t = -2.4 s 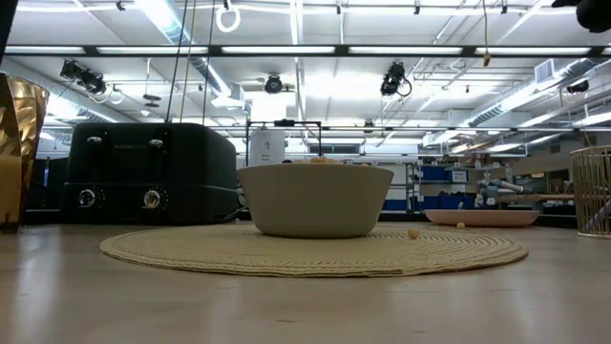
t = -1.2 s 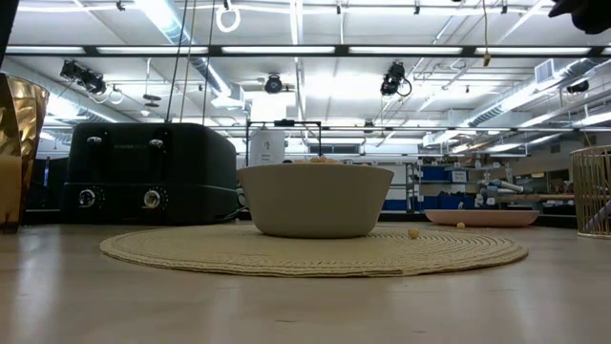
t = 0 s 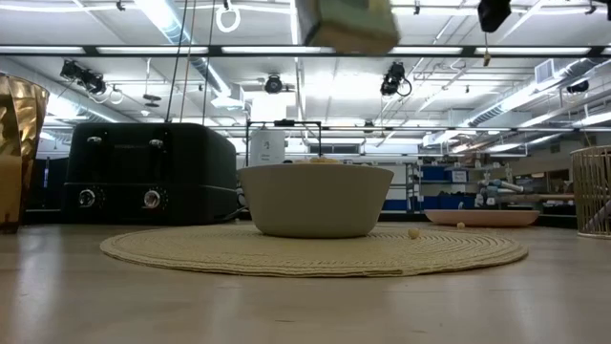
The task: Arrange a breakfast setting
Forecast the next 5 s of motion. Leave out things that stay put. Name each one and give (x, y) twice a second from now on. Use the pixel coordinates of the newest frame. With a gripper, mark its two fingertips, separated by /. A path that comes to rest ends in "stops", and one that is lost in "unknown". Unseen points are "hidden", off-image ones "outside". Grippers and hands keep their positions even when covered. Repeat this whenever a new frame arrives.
panda cereal box: (346, 8) (333, 93) (330, 131) (316, 142) (313, 143) (295, 129) (292, 128) (302, 142) (310, 145) (315, 142) (317, 141)
robot's left gripper: outside (329, 102)/(341, 96) (324, 129)/(338, 127) (309, 139)/(325, 137) (296, 122)/(322, 119) (283, 73)/(309, 63) (272, 81)/(297, 73) (290, 89)/(303, 84) (294, 94)/(313, 86) (292, 94)/(316, 86) (283, 117)/(306, 111)
robot's right gripper: outside outside outside outside outside/(461, 31) (504, 9)/(473, 37) (487, 55)/(459, 77) (476, 37)/(454, 56) (465, 55)/(441, 72) (470, 57)/(443, 77) (474, 59)/(446, 78)

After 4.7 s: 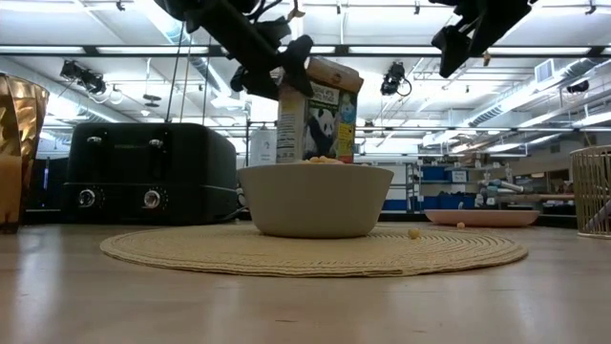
robot's left gripper: (289, 101)/(312, 94) (282, 118)/(305, 112) (247, 109)/(269, 103) (220, 81)/(245, 68) (212, 76)/(238, 60) stops
robot's right gripper: (470, 57)/(443, 77) (477, 66)/(447, 84) (464, 118)/(437, 125) (486, 195)/(460, 195) (477, 220)/(458, 218) (471, 228)/(458, 226) (470, 228)/(460, 227) (469, 228)/(461, 227) (448, 198)/(441, 197) (468, 215)/(457, 213) (468, 221)/(458, 220)

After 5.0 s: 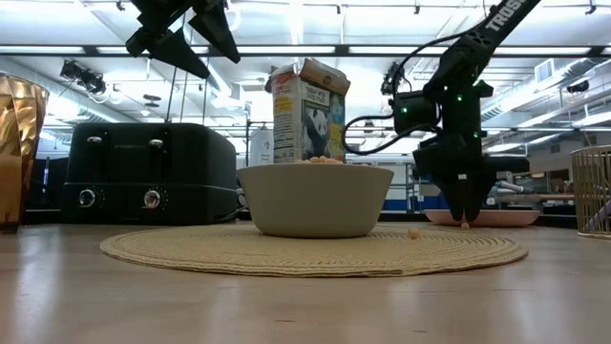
robot's left gripper: (211, 77)/(239, 59) (211, 77)/(239, 59) (211, 77)/(239, 59) (211, 77)/(239, 59) (211, 78)/(239, 59) (211, 78)/(239, 59) (205, 61)/(228, 31) outside outside outside outside
robot's right gripper: (468, 221)/(458, 220) (468, 227)/(457, 226) (466, 227)/(459, 226) (468, 230)/(461, 230) (468, 230)/(462, 230) (455, 209)/(449, 209) (407, 138)/(400, 139) (327, 124)/(323, 125) (384, 88)/(372, 98) (414, 169)/(408, 172) (406, 236)/(403, 234)

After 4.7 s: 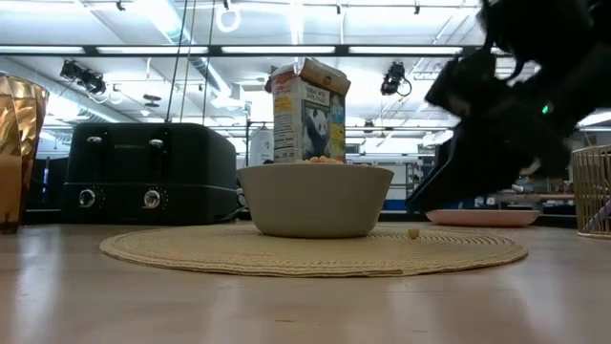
robot's left gripper: outside outside outside outside outside outside outside outside outside outside (212, 0)/outside
robot's right gripper: (408, 209)/(404, 208) (406, 239)/(403, 237) (406, 239)/(404, 238) (406, 239)/(404, 238) (408, 202)/(404, 203) (419, 182)/(416, 183) (405, 225)/(398, 223) (405, 242)/(400, 240) (404, 241)/(402, 240) (409, 148)/(405, 150) (324, 124)/(324, 125)

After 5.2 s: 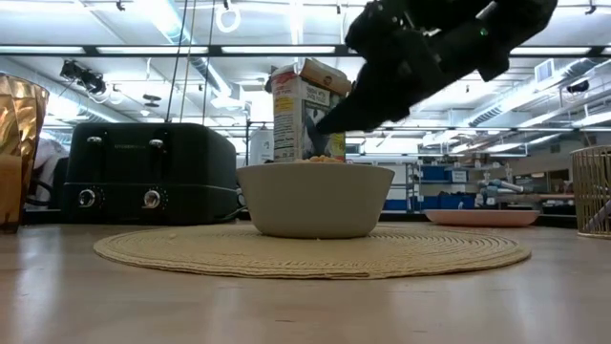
small round cereal puff: hidden (329, 127) (321, 105) (318, 101) hidden hidden hidden hidden hidden hidden hidden
pink plate: (481, 218) (481, 218) (481, 218) (481, 218) (481, 218) (481, 218) (481, 218) (481, 218) (481, 218) (481, 218) (480, 205)
robot's left gripper: outside (217, 16)/outside (265, 66)/(296, 55) (299, 101)/(328, 98) (283, 115)/(306, 114) (236, 78)/(248, 48) (161, 118)/(164, 91) (187, 45)/(194, 9) outside outside outside
robot's right gripper: (318, 127)/(317, 130) (331, 119)/(323, 126) (317, 92)/(311, 104) (320, 88)/(313, 101) (323, 81)/(314, 95) (389, 71)/(370, 85) outside/(447, 30) outside/(537, 1) (481, 58)/(481, 70) (454, 184)/(461, 184) (455, 213)/(460, 212)

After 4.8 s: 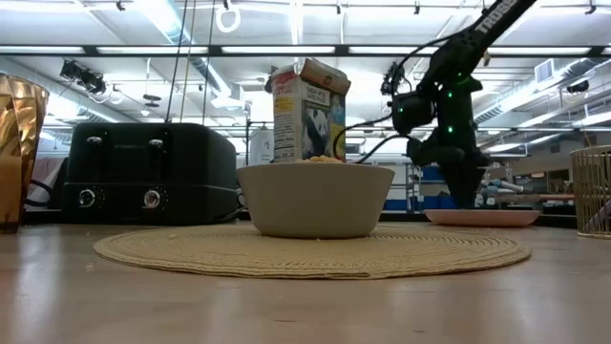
pink plate: (481, 218) (479, 185) (476, 153) (464, 114) (411, 50) (376, 11) (346, 7) (273, 6) (186, 15) (164, 64) (147, 102)
robot's left gripper: outside outside outside outside outside outside outside outside outside (107, 33)/(91, 31) (135, 106)/(125, 110)
robot's right gripper: (459, 208)/(465, 207) (458, 221)/(462, 220) (469, 198)/(470, 198) (493, 48)/(492, 48) outside outside outside outside outside outside outside

